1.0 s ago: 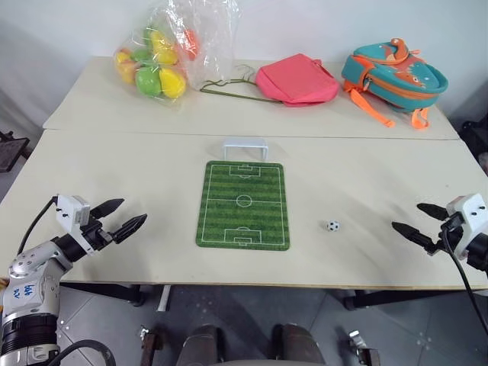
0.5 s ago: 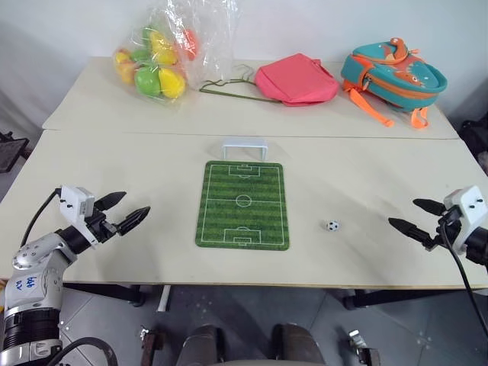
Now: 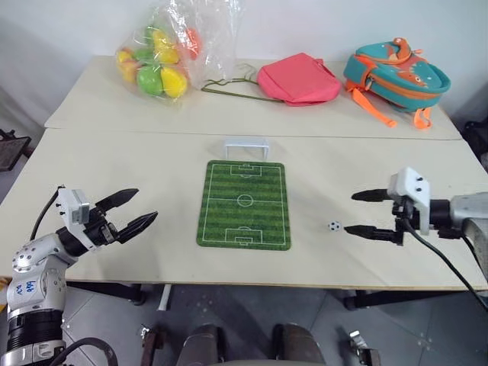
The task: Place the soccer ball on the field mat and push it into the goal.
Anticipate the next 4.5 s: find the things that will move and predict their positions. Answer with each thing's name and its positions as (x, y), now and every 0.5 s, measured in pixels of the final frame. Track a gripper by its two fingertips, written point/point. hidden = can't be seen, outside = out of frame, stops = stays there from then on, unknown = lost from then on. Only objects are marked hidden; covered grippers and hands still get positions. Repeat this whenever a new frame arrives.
small soccer ball: (332, 226) (332, 226) (321, 209) (239, 229) (234, 228) (236, 230) (236, 230) (235, 216) (233, 189) (230, 147)
left gripper: (139, 190)/(158, 212) (143, 202)/(162, 225) (140, 201)/(159, 226) (141, 220)/(156, 250) (140, 224)/(154, 257) (142, 219)/(156, 252) (142, 218)/(156, 251) (143, 214)/(157, 246) (141, 207)/(157, 238) (132, 186)/(152, 210)
right gripper: (352, 197)/(344, 228) (325, 211)/(323, 237) (314, 204)/(313, 215) (230, 224)/(231, 236) (226, 223)/(228, 235) (227, 219)/(228, 247) (232, 230)/(234, 245) (232, 220)/(233, 224) (241, 180)/(241, 184) (289, 155)/(286, 163)

